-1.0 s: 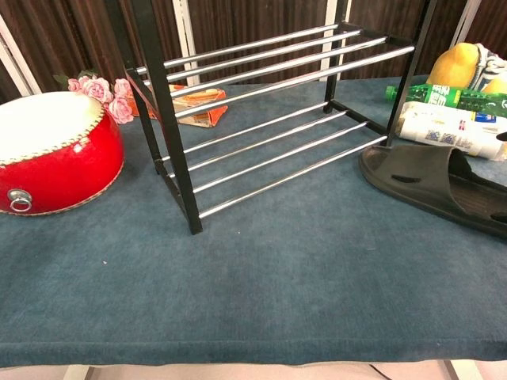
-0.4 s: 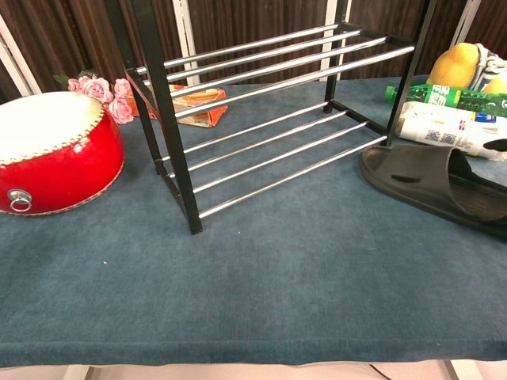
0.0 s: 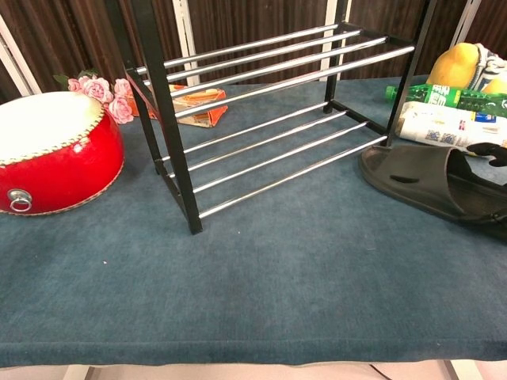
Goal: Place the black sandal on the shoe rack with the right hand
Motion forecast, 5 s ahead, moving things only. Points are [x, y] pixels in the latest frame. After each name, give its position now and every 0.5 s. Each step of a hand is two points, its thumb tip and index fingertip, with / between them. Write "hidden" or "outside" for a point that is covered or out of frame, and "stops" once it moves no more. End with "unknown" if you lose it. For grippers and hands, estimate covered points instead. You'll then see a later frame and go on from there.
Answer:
black sandal: [448, 189] [453, 178] [418, 172] [387, 158] [377, 149] [383, 105] [368, 58] [333, 40] [316, 40] [306, 42] [299, 36]
right robot hand: [462, 218]/[468, 148] [463, 196]/[482, 172] [435, 189]/[454, 175] [414, 172]/[430, 161] [424, 161]/[436, 149] [442, 117]/[452, 104] [402, 73]/[420, 61] [335, 55]/[360, 43] [314, 56]/[336, 44] [305, 58]/[327, 44] [300, 54]/[322, 24]

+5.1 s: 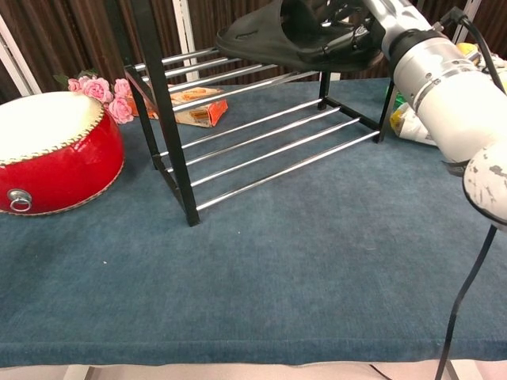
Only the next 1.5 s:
right robot hand: [299, 54]/[322, 21] [314, 62]/[342, 12] [387, 101]/[389, 23] [475, 146]/[440, 25]

